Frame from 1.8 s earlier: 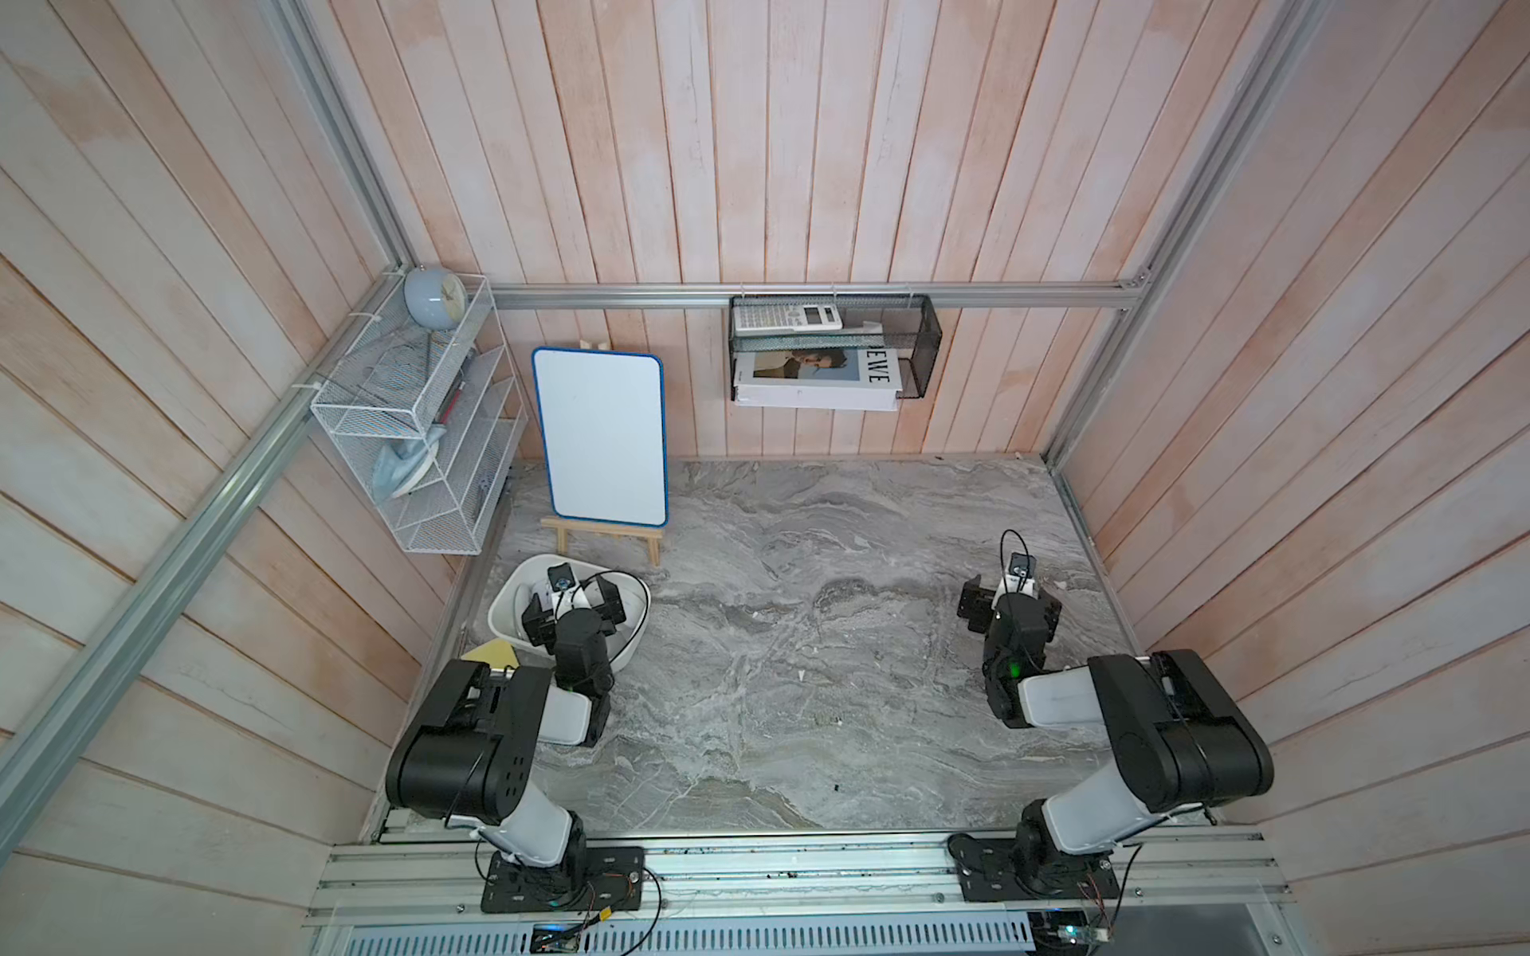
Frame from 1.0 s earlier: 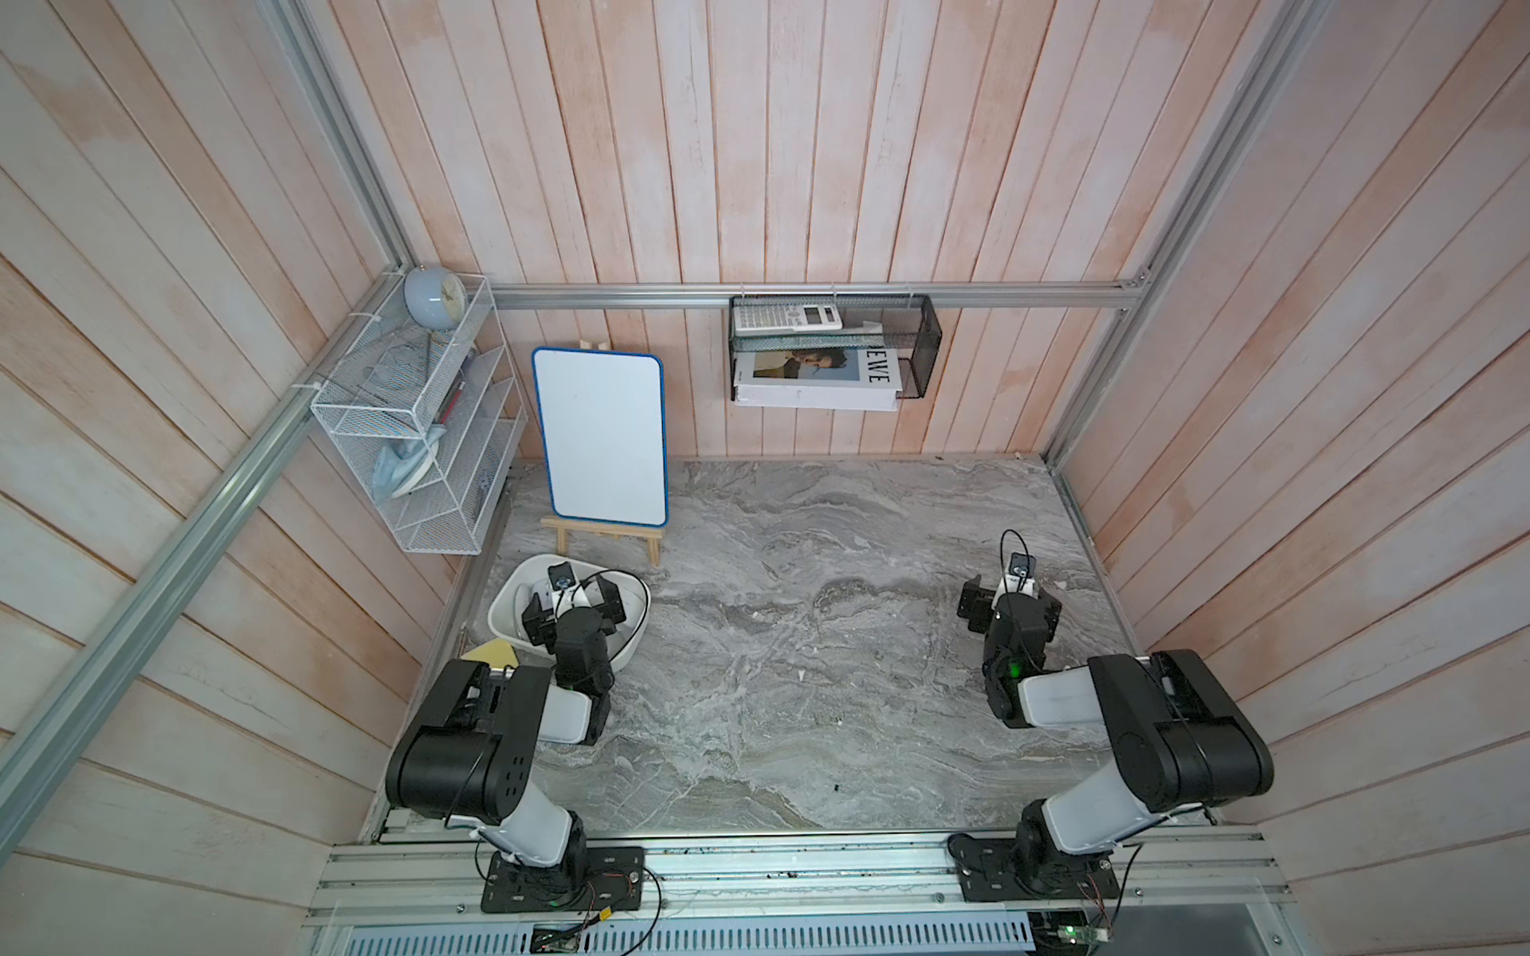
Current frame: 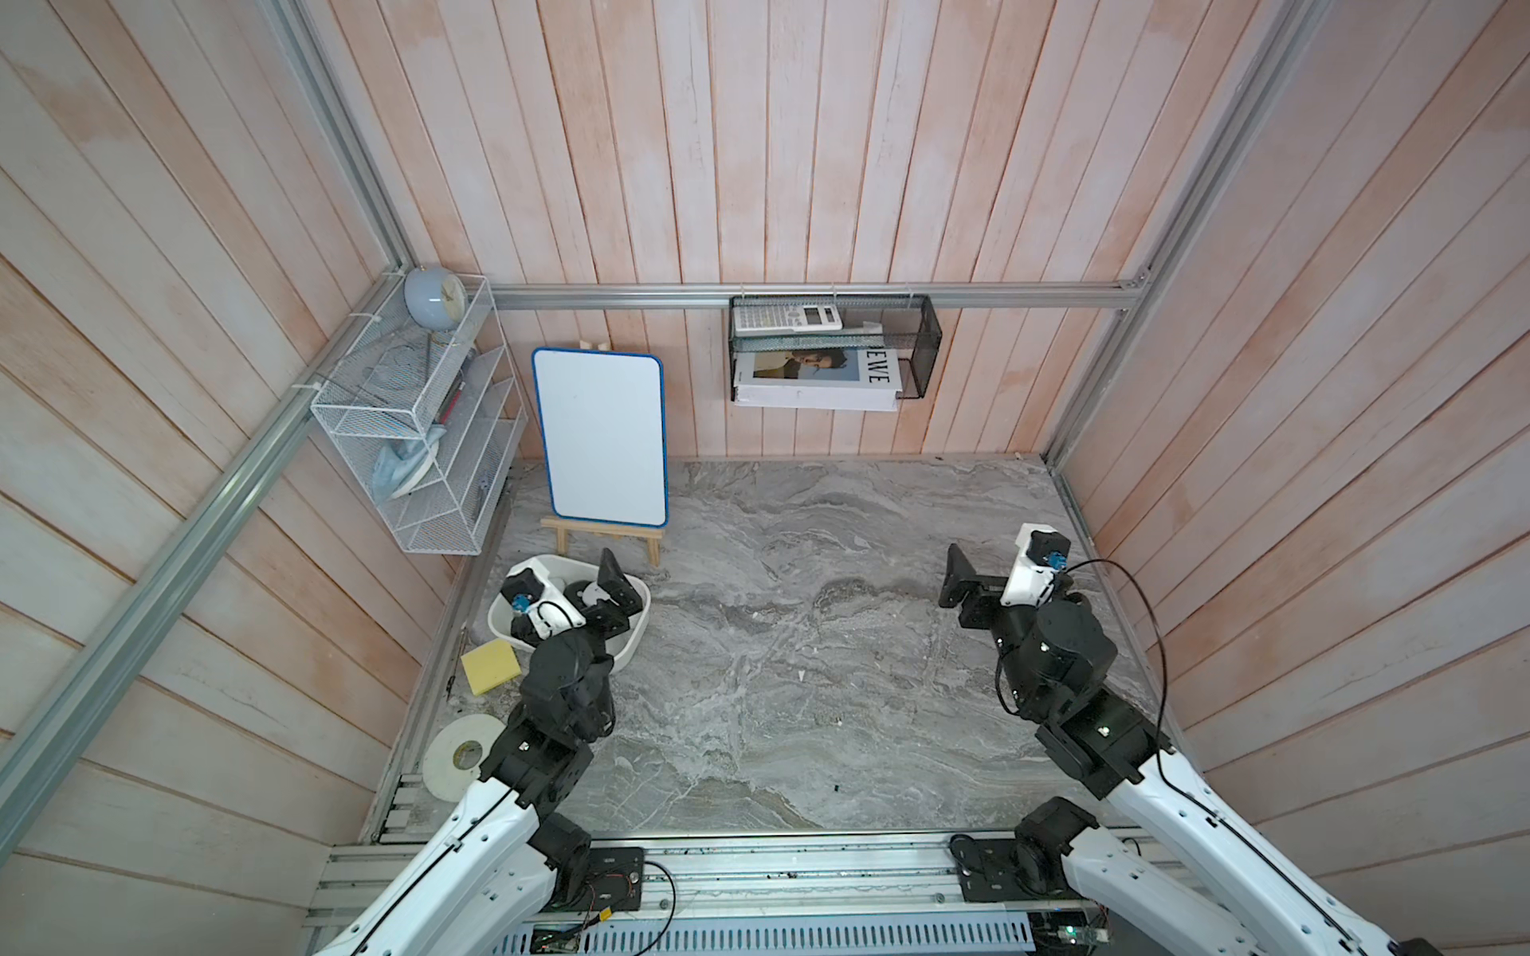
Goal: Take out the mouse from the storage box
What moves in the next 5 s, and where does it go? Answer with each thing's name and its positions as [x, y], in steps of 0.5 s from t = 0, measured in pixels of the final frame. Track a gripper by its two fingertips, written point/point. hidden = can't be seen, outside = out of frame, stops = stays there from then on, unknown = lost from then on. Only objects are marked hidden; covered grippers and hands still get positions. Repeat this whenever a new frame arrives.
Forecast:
white storage box: [567, 614] [567, 614] [567, 614] [587, 616] [628, 620] [657, 622] [674, 624] [704, 618] [750, 608] [783, 600] [782, 600]
flat silver mouse: hidden hidden [524, 609] [524, 609] hidden hidden [619, 636] hidden hidden [731, 616] [731, 614]
flat silver mouse: hidden hidden hidden hidden hidden hidden [710, 641] [737, 632] [758, 626] hidden [815, 609]
rounded white mouse: hidden hidden hidden hidden hidden hidden [712, 609] [738, 603] [779, 592] [810, 583] [810, 583]
black mouse: hidden hidden hidden hidden hidden hidden [677, 614] [703, 609] [743, 599] [775, 590] [777, 590]
robot's left gripper: [546, 581]/[609, 552] [575, 610]/[636, 584] [603, 624]/[663, 609] [645, 624]/[692, 616] [727, 621]/[766, 621] [623, 609]/[666, 588] [567, 655]/[600, 618] [616, 639]/[650, 609] [679, 629]/[715, 608] [710, 616]/[746, 599] [618, 625]/[659, 599]
robot's right gripper: [951, 547]/[1020, 551] [953, 623]/[1015, 640] [931, 643]/[991, 657] [924, 646]/[983, 659] [922, 646]/[981, 658] [904, 642]/[960, 655] [799, 625]/[852, 628] [742, 627]/[791, 632] [769, 628]/[818, 637] [802, 629]/[850, 641] [783, 618]/[837, 612]

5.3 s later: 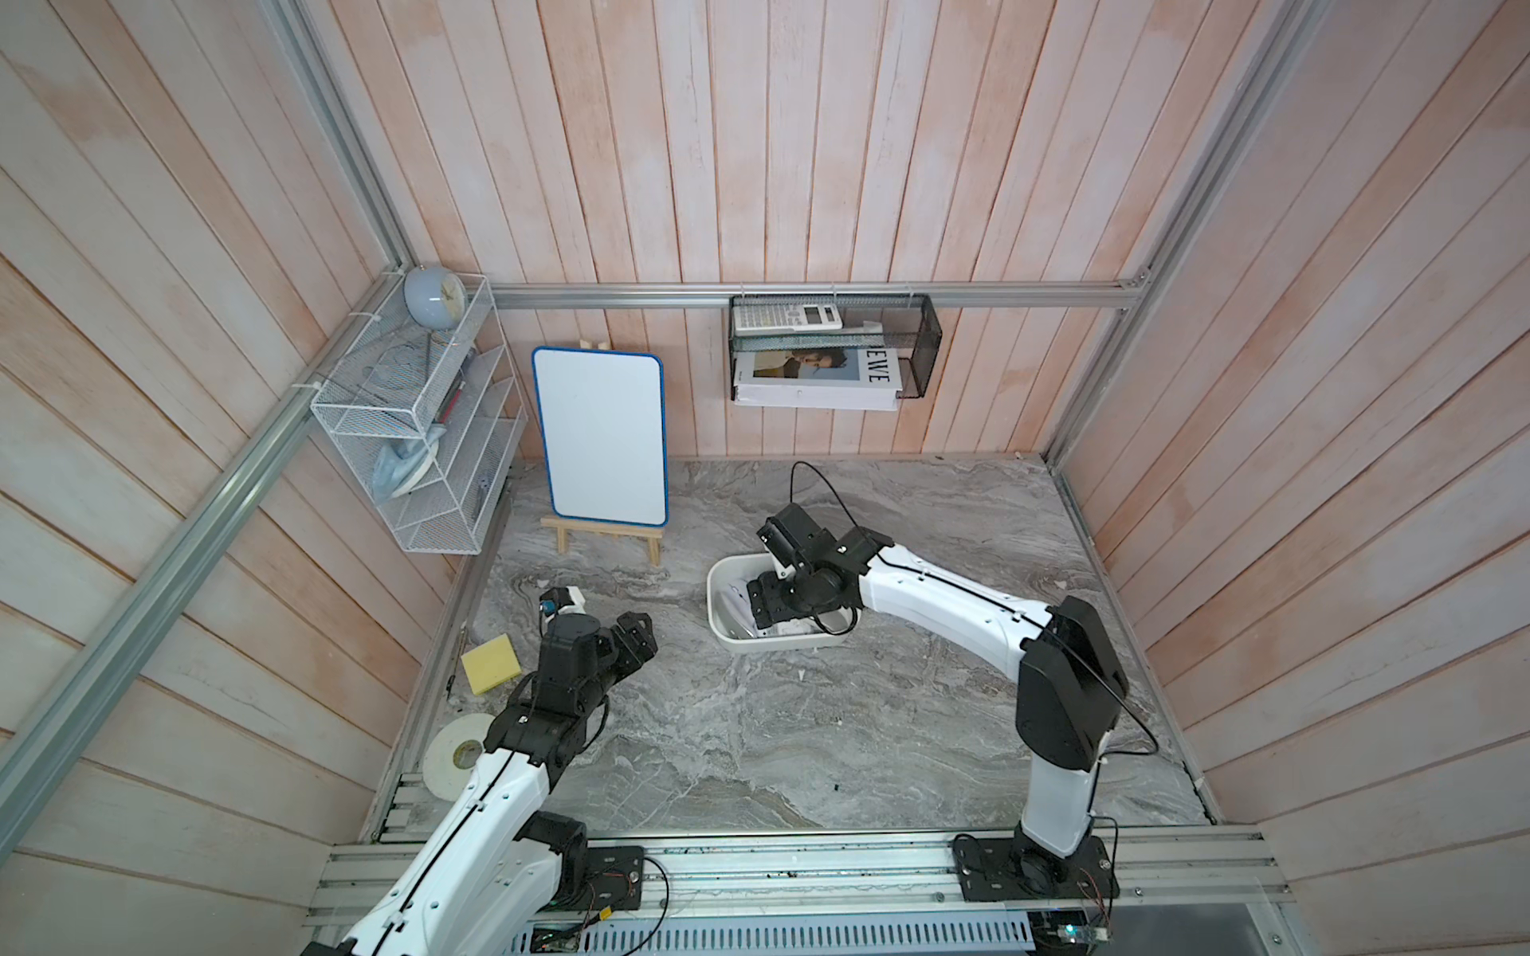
flat silver mouse: [731, 614] [731, 614] [731, 614] [732, 614] [736, 617] [733, 624] [674, 608] [646, 613] [646, 621] stops
robot's left gripper: [607, 645]/[648, 619] [609, 647]/[650, 621] [609, 645]/[650, 620] [610, 644]/[652, 619] [605, 641]/[647, 617] [585, 647]/[627, 621] [542, 659]/[586, 627] stops
robot's right gripper: [752, 613]/[799, 601] [731, 615]/[765, 605] [720, 623]/[745, 615] [724, 625]/[737, 621] [734, 618]/[748, 613] [720, 613]/[734, 613] [661, 592]/[674, 594] [625, 599]/[639, 601] [632, 615]/[646, 618] [638, 624]/[660, 628] [637, 601]/[671, 604]

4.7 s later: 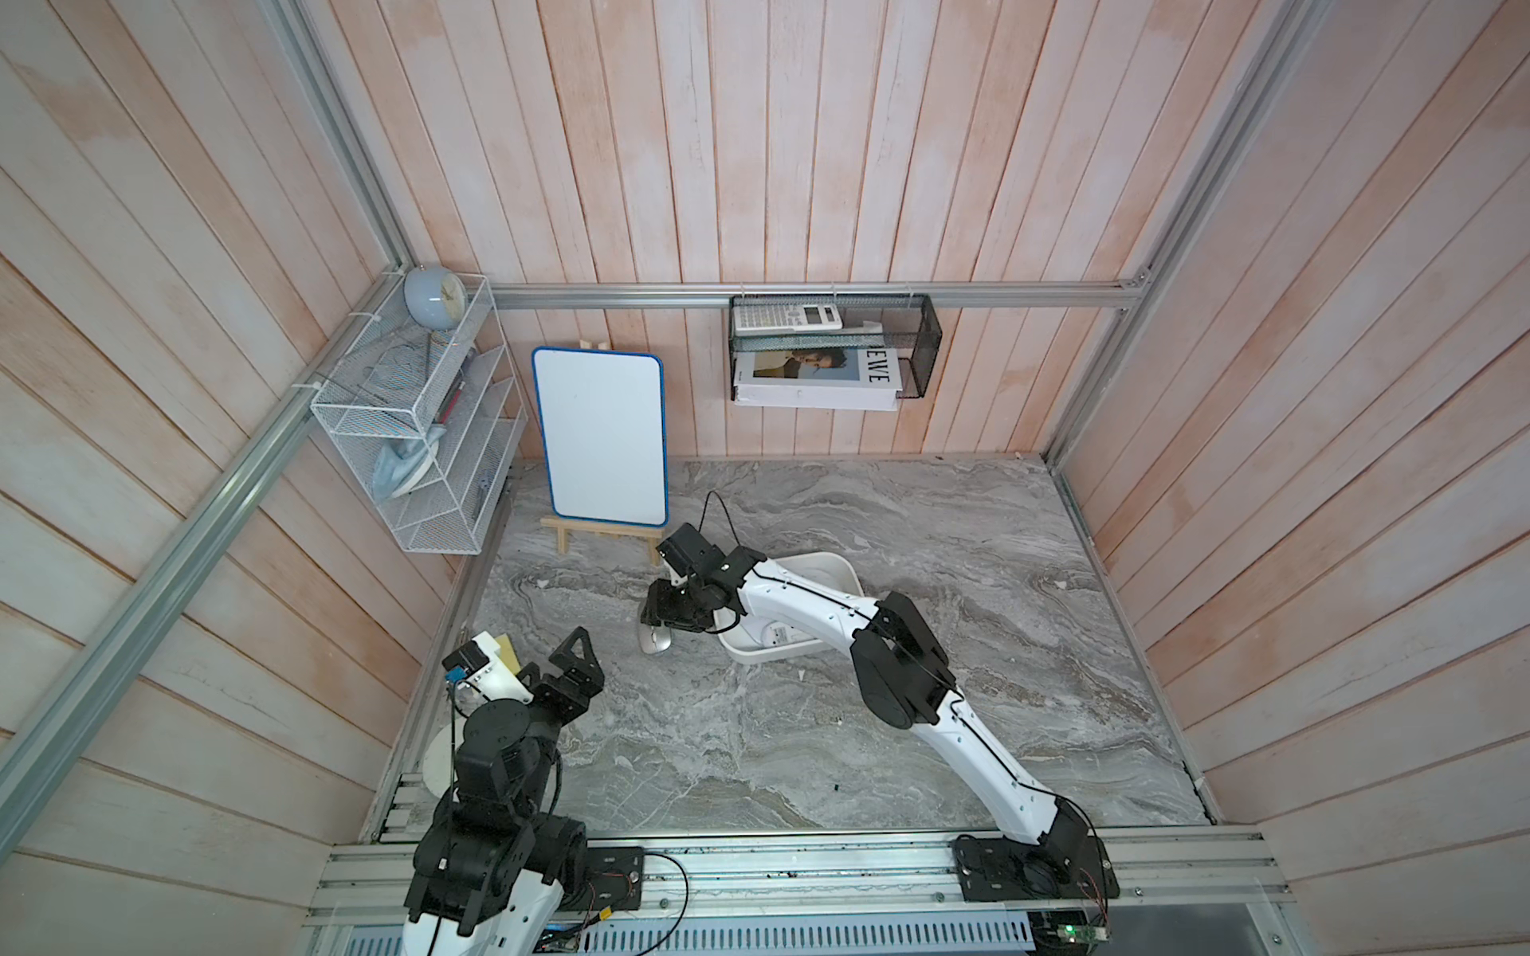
flat silver mouse: hidden [822, 614] [822, 614] [822, 614] [822, 614] [822, 614] [822, 614] [822, 614] [822, 614] [825, 612] [865, 595]
robot's left gripper: [535, 665]/[583, 631] [543, 663]/[592, 628] [622, 642]/[671, 613] [718, 620]/[770, 603] [768, 608]/[806, 592] [791, 614]/[821, 600] [805, 611]/[829, 599] [819, 610]/[839, 599] [825, 607]/[838, 600] [824, 598]/[837, 591] [865, 578]/[879, 573]
robot's right gripper: [638, 621]/[665, 625] [651, 593]/[688, 593] [802, 596]/[845, 600] [886, 631]/[933, 638] [908, 644]/[957, 651] [916, 650]/[965, 658] [917, 653]/[966, 661] [917, 652]/[967, 660] [917, 651]/[966, 659] [921, 650]/[971, 658] [952, 636]/[1004, 647]

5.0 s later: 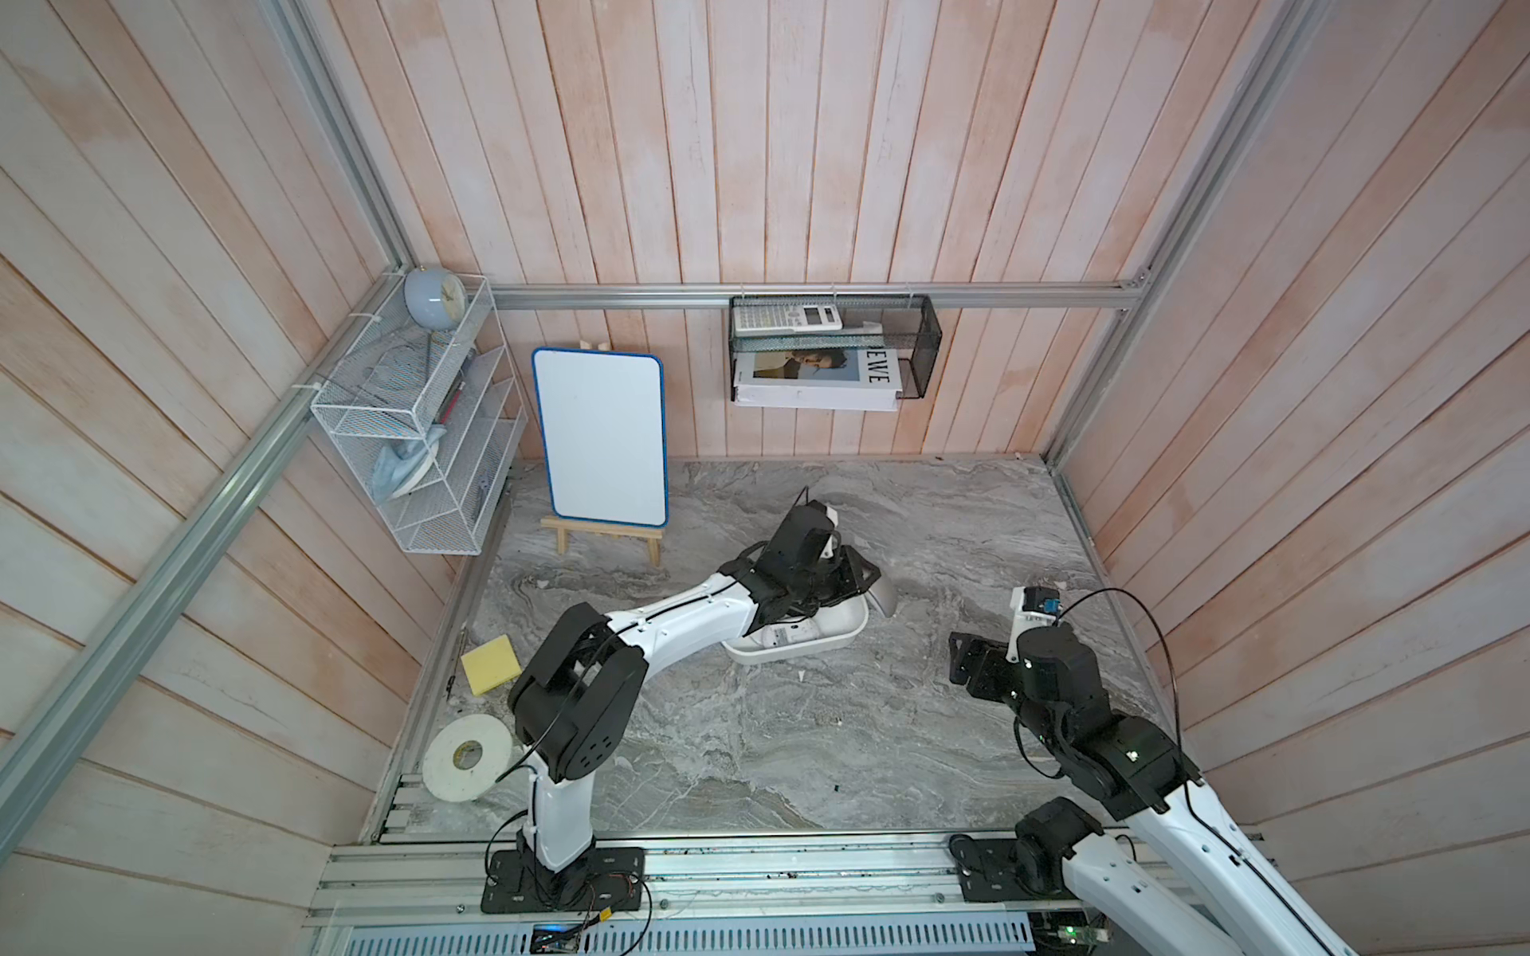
white storage box: [791, 607] [791, 607] [791, 607] [789, 607] [783, 607] [771, 607] stops
flat silver mouse: [865, 595] [897, 609] [906, 616] [906, 617] [886, 617] [871, 617] [885, 617] [899, 615] [897, 611] [889, 609] [882, 607]
robot's left gripper: [865, 578]/[879, 573] [899, 589]/[914, 586] [908, 600]/[924, 600] [904, 599]/[920, 600] [881, 596]/[896, 596] [860, 600]/[876, 600] [886, 601]/[902, 601] [899, 597]/[914, 597] [896, 595]/[911, 593] [884, 599]/[906, 596] [864, 589]/[901, 588]

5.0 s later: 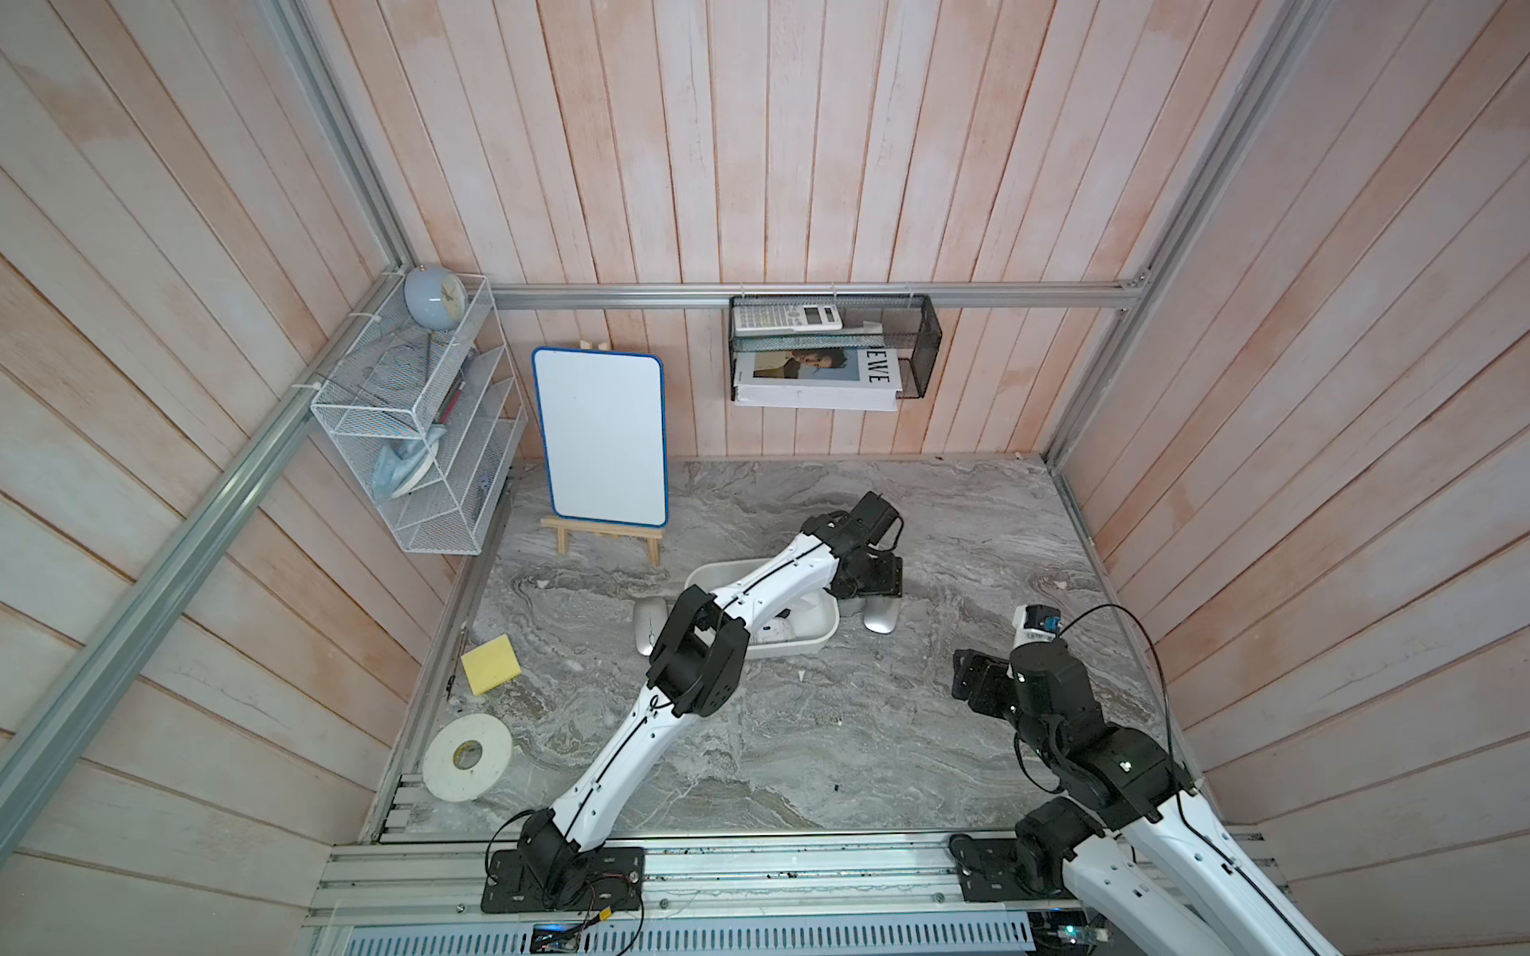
robot's left gripper: [864, 589]/[901, 588] [825, 573]/[870, 575] [660, 627]/[705, 613] [604, 644]/[659, 624] stops
robot's right gripper: [957, 654]/[1009, 668] [948, 641]/[1001, 654] [849, 613]/[900, 603] [767, 600]/[808, 571] [764, 609]/[799, 574] [772, 613]/[800, 579] [778, 602]/[798, 579] [779, 602]/[800, 577] [777, 594]/[792, 576] [784, 591]/[797, 577] [791, 575]/[806, 561]

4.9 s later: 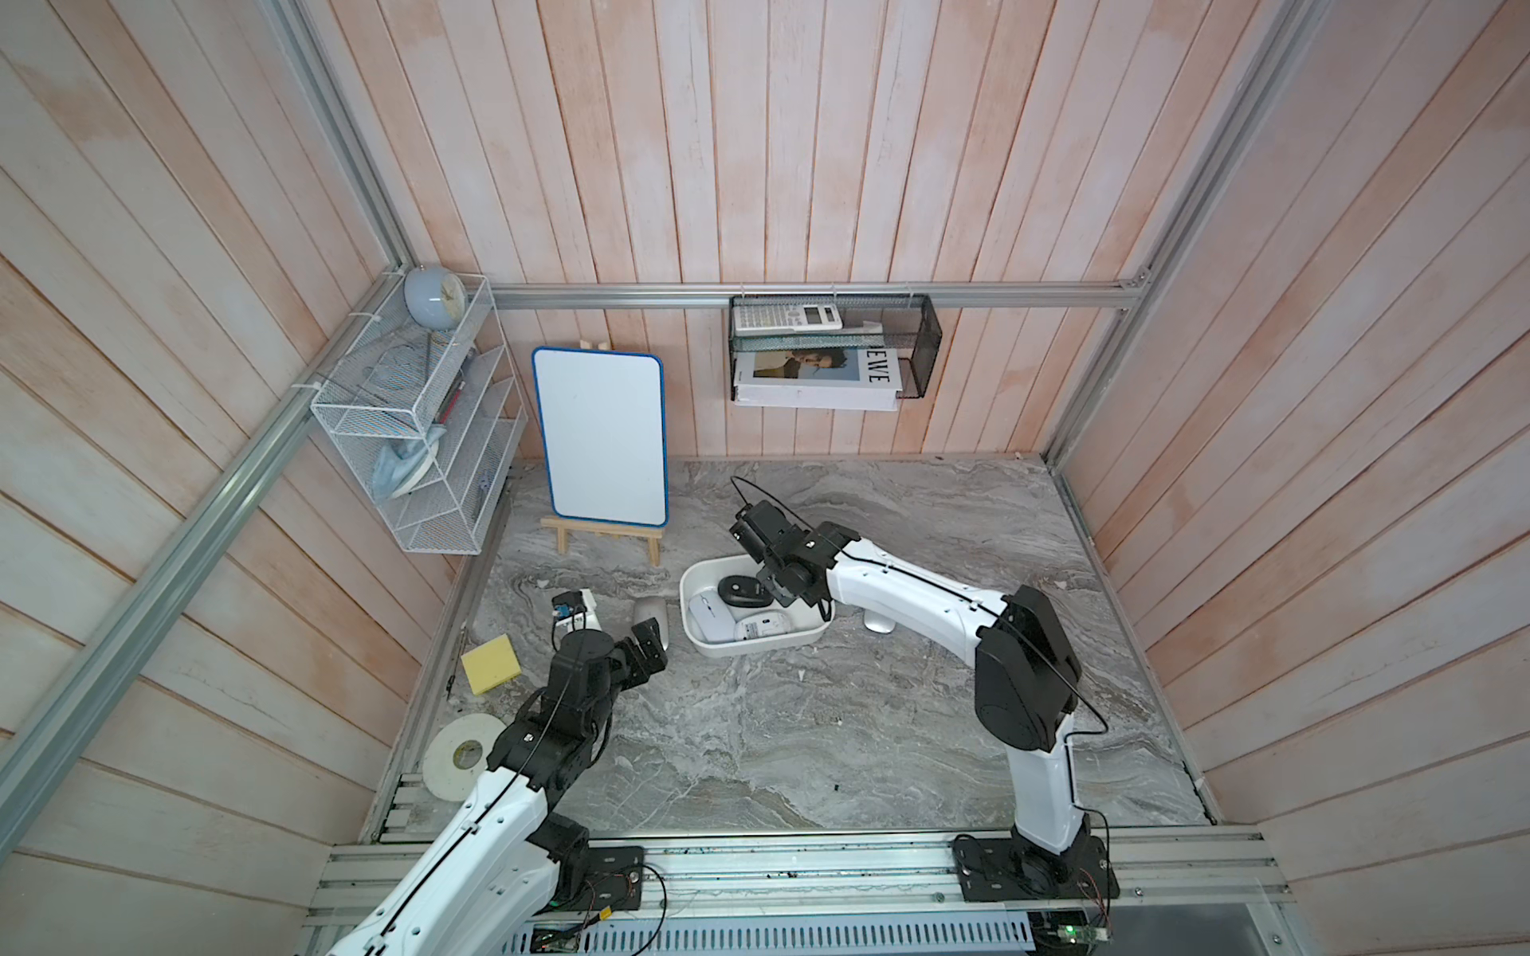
rounded white mouse: [784, 586] [820, 635] [852, 685] [857, 699] stops
robot's left gripper: [599, 643]/[654, 623] [598, 642]/[654, 621] [598, 643]/[654, 623] [597, 644]/[653, 624] [598, 644]/[653, 624] [598, 643]/[654, 623] [598, 644]/[654, 623] [603, 647]/[659, 628] [666, 617]/[725, 605] [715, 582]/[772, 595] [718, 579]/[759, 612]
robot's right gripper: [787, 572]/[802, 558] [820, 615]/[837, 601] [868, 678]/[886, 665] [872, 694]/[890, 682] [864, 689]/[882, 676] [854, 685]/[878, 669] [844, 688]/[875, 669] [831, 678]/[870, 657] [857, 665]/[904, 648] [873, 655]/[923, 642] [886, 661]/[936, 650]

